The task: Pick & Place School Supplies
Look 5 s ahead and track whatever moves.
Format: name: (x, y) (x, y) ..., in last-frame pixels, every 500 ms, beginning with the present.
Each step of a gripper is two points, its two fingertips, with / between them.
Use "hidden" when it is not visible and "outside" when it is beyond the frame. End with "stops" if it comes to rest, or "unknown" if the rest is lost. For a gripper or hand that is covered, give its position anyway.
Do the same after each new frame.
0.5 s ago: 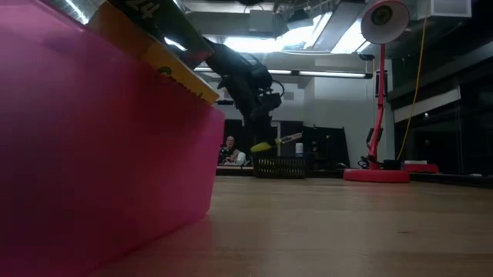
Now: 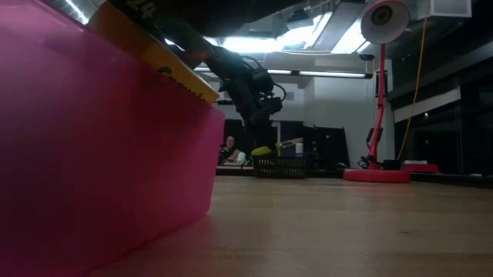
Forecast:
yellow-handled scissors in packaging: (277, 147) (277, 152) (277, 157) (277, 162) stops
left gripper: (267, 153)/(273, 151) (241, 125)/(254, 120) (216, 97)/(235, 89) (191, 69)/(216, 58) outside outside outside outside outside outside outside

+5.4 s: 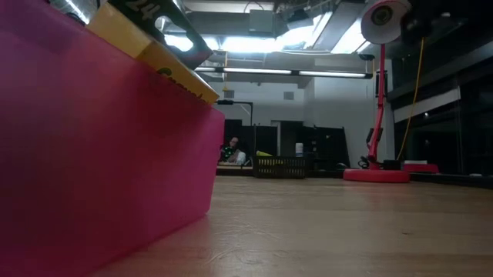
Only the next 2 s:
right gripper: (404, 43)/(412, 44) (408, 71)/(418, 72) (405, 87)/(414, 88) stops

